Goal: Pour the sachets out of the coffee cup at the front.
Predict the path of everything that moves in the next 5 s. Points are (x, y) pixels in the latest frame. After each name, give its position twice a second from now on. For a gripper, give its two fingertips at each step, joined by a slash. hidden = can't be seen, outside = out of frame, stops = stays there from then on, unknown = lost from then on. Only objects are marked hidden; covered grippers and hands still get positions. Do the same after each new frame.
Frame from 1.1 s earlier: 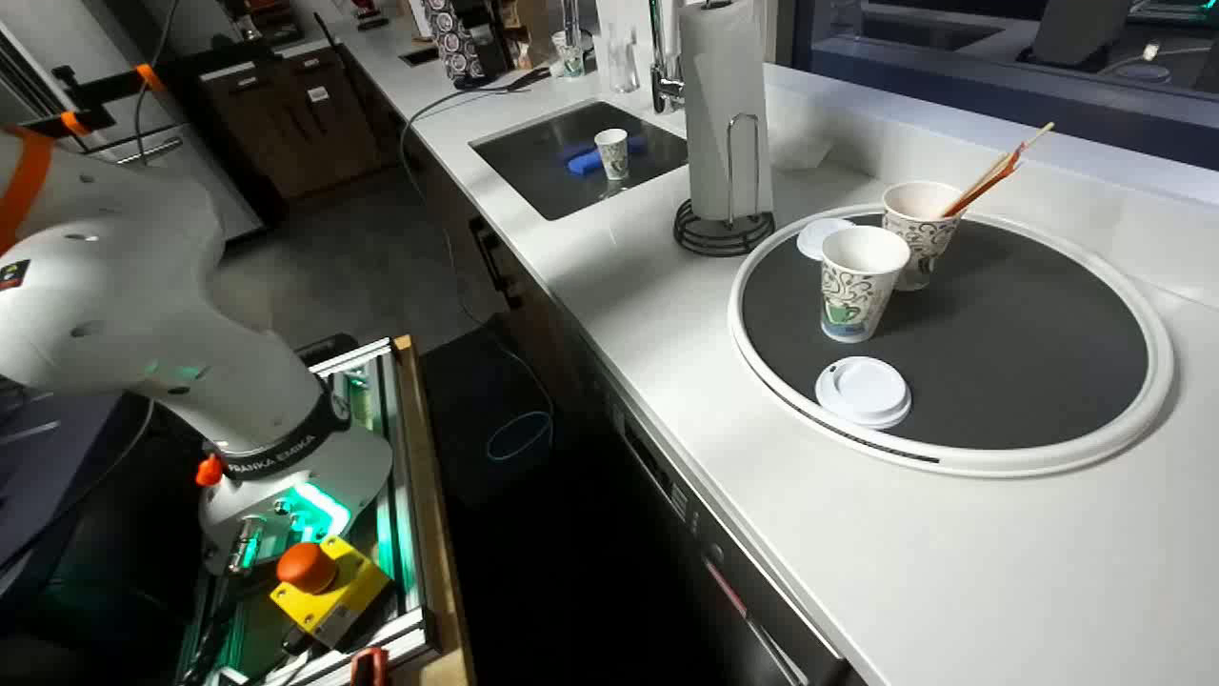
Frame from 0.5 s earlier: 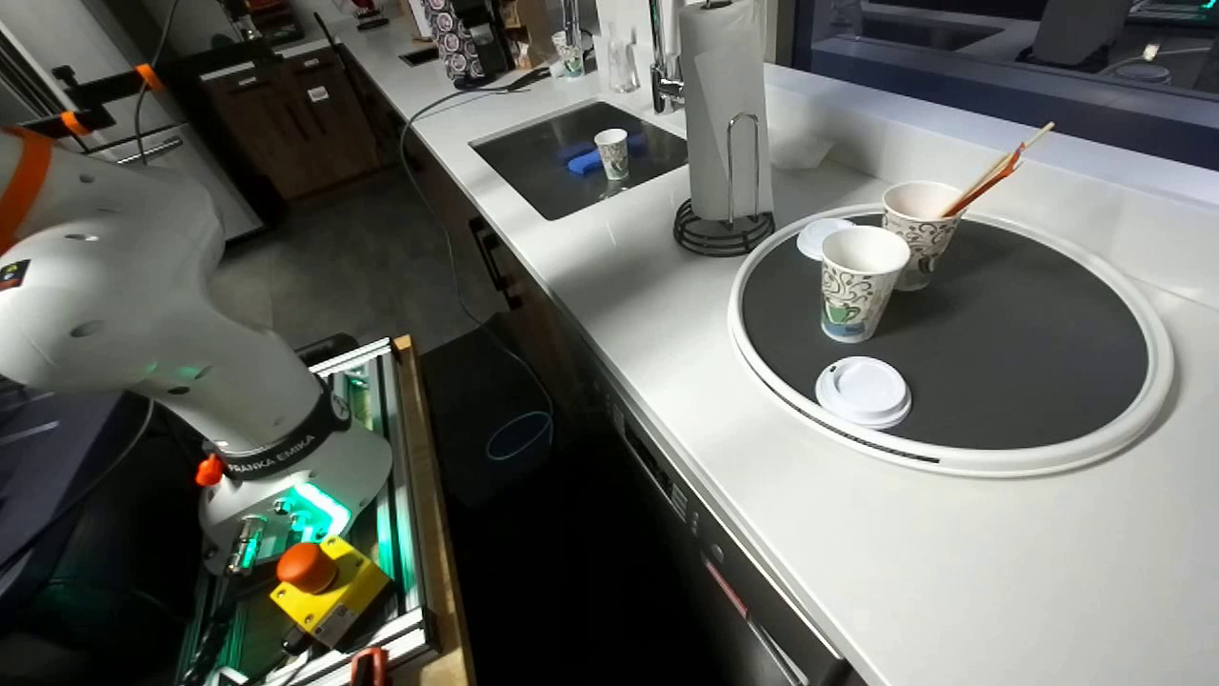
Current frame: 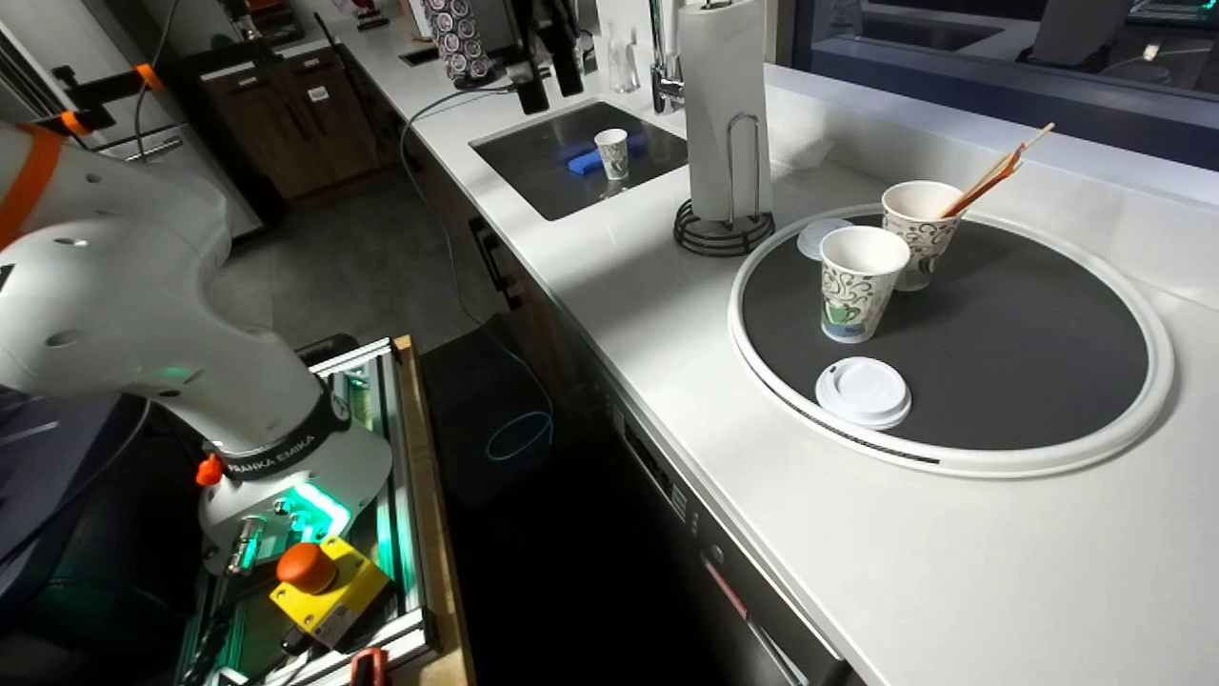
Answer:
patterned paper coffee cup: (861, 282) (861, 282) (861, 282) (861, 282) (861, 282) (861, 282) (861, 282) (861, 281) (873, 277) (895, 267) (983, 190)
gripper: (541, 111)/(573, 96) (648, 215)/(698, 166) (723, 257)/(771, 208) (822, 231)/(861, 170) (859, 253)/(889, 195) (852, 270)/(882, 213) (834, 285)/(859, 234) (839, 297)/(852, 271) (843, 265)/(844, 263) (878, 245)/(879, 243) (995, 57)/(996, 55)

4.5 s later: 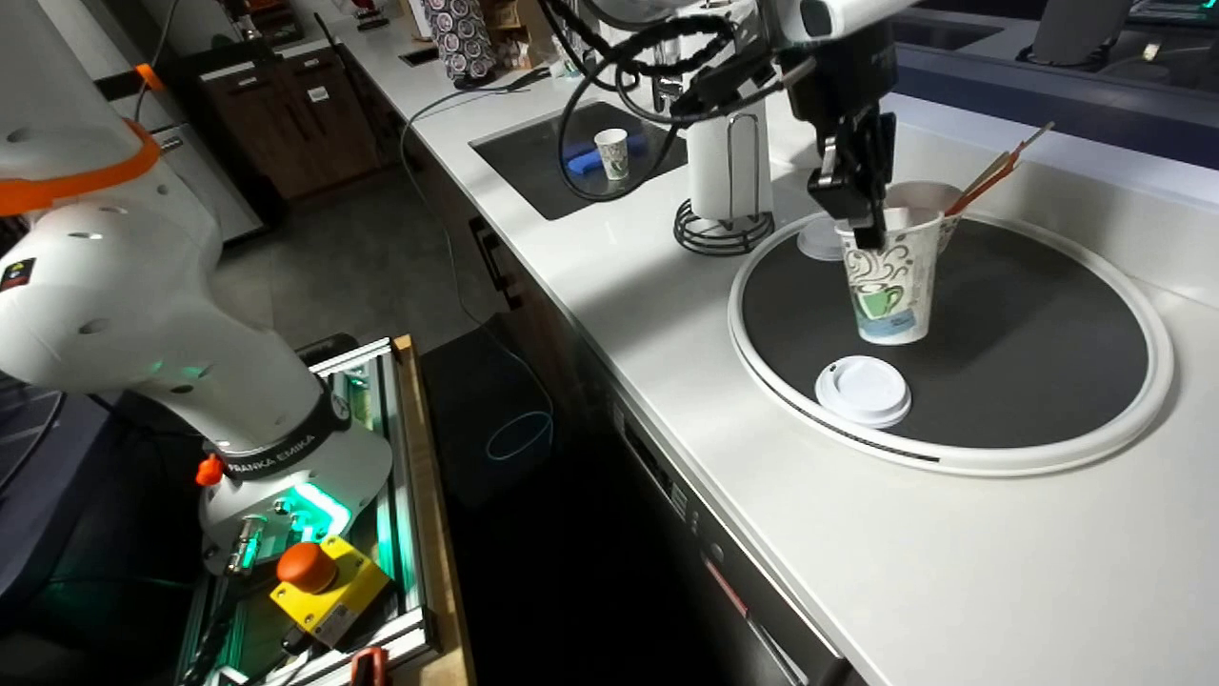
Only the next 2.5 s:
patterned paper coffee cup: (890, 272) (977, 195) (1065, 118) (1116, 63) (1092, 54) (1072, 46)
gripper: (871, 250)/(872, 248) (989, 69)/(990, 68) (1069, 8)/(1069, 9) (1069, 0)/(1069, 1) (1015, 22)/(1015, 23) outside

